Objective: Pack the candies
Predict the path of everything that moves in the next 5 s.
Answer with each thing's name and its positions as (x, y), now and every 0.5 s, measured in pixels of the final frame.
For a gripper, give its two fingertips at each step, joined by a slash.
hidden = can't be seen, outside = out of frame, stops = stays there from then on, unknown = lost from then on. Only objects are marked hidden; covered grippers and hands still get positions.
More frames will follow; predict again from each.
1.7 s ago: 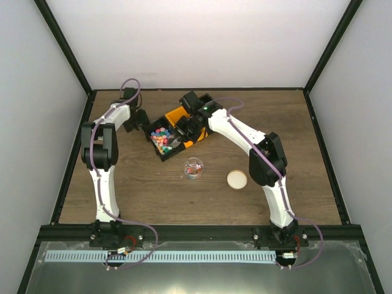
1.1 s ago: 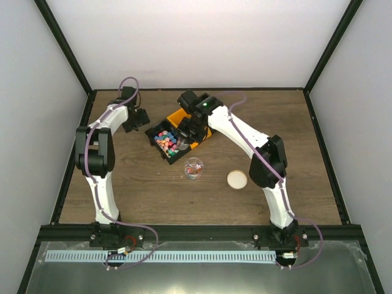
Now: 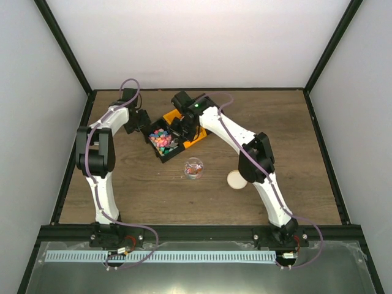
black and orange three-bin candy tray: (184, 127) (183, 128) (183, 130) (182, 136) (182, 139) stops
metal scoop: (172, 144) (172, 144) (167, 143) (161, 142) (157, 142) (154, 143) (158, 149) (161, 145) (170, 146) (191, 153) (206, 162)
robot's left gripper: (134, 129)/(148, 122) (135, 129)/(148, 122) (135, 130)/(148, 123) (138, 129)/(151, 123) (141, 132)/(154, 126) (141, 133)/(154, 126) (140, 134)/(153, 127) (139, 134)/(152, 128) (138, 135)/(150, 128) stops
robot's right gripper: (172, 141)/(174, 142) (174, 142)/(176, 143) (166, 145)/(169, 146) (162, 144)/(164, 145) (163, 146)/(164, 147) (163, 147)/(165, 148) (171, 154)/(172, 155) (173, 152)/(174, 153) (183, 150)/(184, 152) (206, 158)/(207, 160) (220, 168)/(221, 169)

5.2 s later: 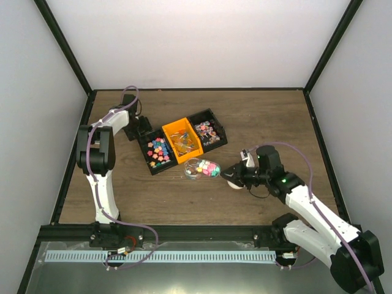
metal scoop: (209, 168) (211, 166) (212, 163) (210, 163) (217, 136) (216, 135) (217, 134) (217, 134) (215, 134) (210, 131) (209, 128)
pink swirl lollipop: (205, 128) (205, 128) (205, 128) (205, 128) (205, 128) (205, 128) (205, 128) (204, 128) (203, 127) (199, 124) (198, 121)
robot's left gripper: (137, 137)/(149, 130) (137, 137)/(149, 130) (137, 137)/(149, 130) (137, 137)/(149, 130) (127, 133)/(143, 123) (139, 121)/(157, 110) (158, 142)/(173, 133) (160, 149)/(172, 142) (166, 145)/(170, 143) (165, 143)/(169, 141) (165, 141)/(169, 138)
robot's right gripper: (221, 173)/(223, 174) (222, 170)/(224, 171) (223, 164)/(225, 165) (219, 165)/(221, 166) (225, 139)/(227, 141) (222, 136)/(223, 138) (221, 135)/(222, 137) (220, 132)/(222, 134) (218, 135)/(220, 137) (211, 129)/(213, 131) (210, 123)/(212, 125)

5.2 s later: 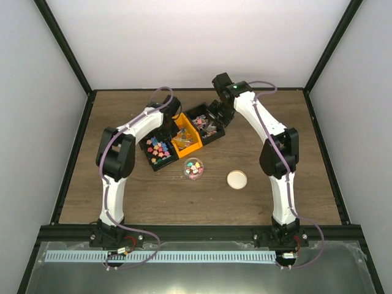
metal scoop: (210, 127) (210, 131) (207, 128) (204, 125) (202, 123) (202, 121) (206, 124) (210, 138) (215, 154) (216, 163) (212, 162)
pink swirl lollipop: (200, 121) (200, 123) (198, 120) (197, 118) (195, 117) (194, 115) (197, 123) (204, 147) (208, 162) (208, 162) hidden
robot's right gripper: (210, 123)/(212, 125) (210, 131)/(212, 132) (204, 126)/(206, 127) (205, 130)/(206, 131) (208, 130)/(209, 132) (212, 129)/(212, 130) (217, 127)/(217, 129) (223, 144)/(223, 145) (228, 162)/(228, 164) (228, 170)/(229, 171) (223, 166)/(225, 167)

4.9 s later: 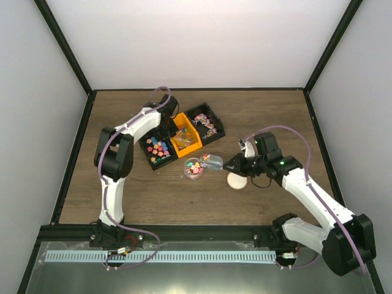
metal scoop: (213, 162) (208, 163) (222, 144) (226, 131) (211, 124) (198, 126) (194, 131) (191, 132) (189, 134) (186, 135) (180, 130)
robot's left gripper: (166, 140)/(170, 138) (166, 140)/(170, 138) (166, 140)/(170, 138) (165, 140)/(169, 138) (166, 138)/(170, 136) (166, 141)/(176, 135) (149, 132)/(163, 125) (135, 145)/(148, 139) (142, 146)/(144, 145) stops
robot's right gripper: (224, 167)/(225, 167) (217, 167)/(219, 167) (222, 156)/(224, 156) (236, 137)/(238, 138) (221, 123)/(222, 125) (208, 128)/(210, 130) (197, 135)/(199, 136) (193, 134)/(195, 135) (192, 132)/(194, 133) (189, 135)/(191, 136) (180, 130)/(182, 131)

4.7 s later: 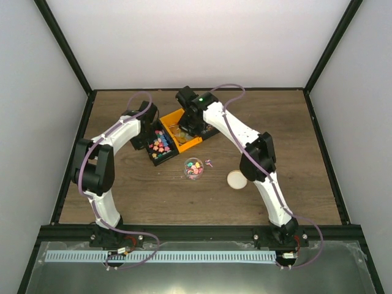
black and orange three-bin candy tray: (181, 130) (178, 126) (177, 124) (179, 124) stops
metal scoop: (183, 134) (177, 126) (176, 122) (177, 121) (178, 120) (183, 122) (188, 124) (188, 128) (184, 129) (180, 124) (181, 125)
robot's left gripper: (144, 146)/(146, 145) (145, 144)/(147, 143) (144, 142)/(146, 141) (145, 142)/(146, 141) (146, 140)/(147, 139) stops
robot's right gripper: (187, 134)/(189, 135) (178, 127)/(180, 128) (177, 126)/(178, 127) (184, 127)/(185, 129) (187, 125)/(188, 126) (197, 127)/(198, 129) (188, 120)/(190, 121) (198, 127)/(200, 128) (193, 128)/(195, 128) (181, 127)/(183, 127) (187, 131)/(189, 132)

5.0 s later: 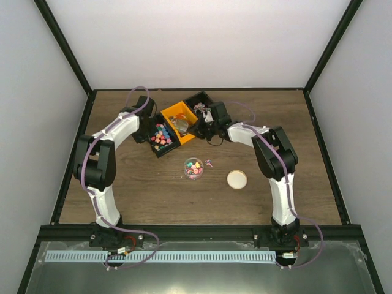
metal scoop: (181, 125) (182, 126) (184, 126) (187, 128) (189, 129) (189, 129) (186, 128) (180, 123) stops
robot's right gripper: (187, 131)/(188, 132) (191, 135)/(192, 136) (193, 133)/(193, 135) (193, 128)/(194, 129) (198, 127)/(200, 128) (194, 128)/(197, 129) (186, 123)/(188, 124) (184, 125)/(186, 126) (186, 128)/(187, 130) (191, 132)/(192, 134) (192, 129)/(192, 131)

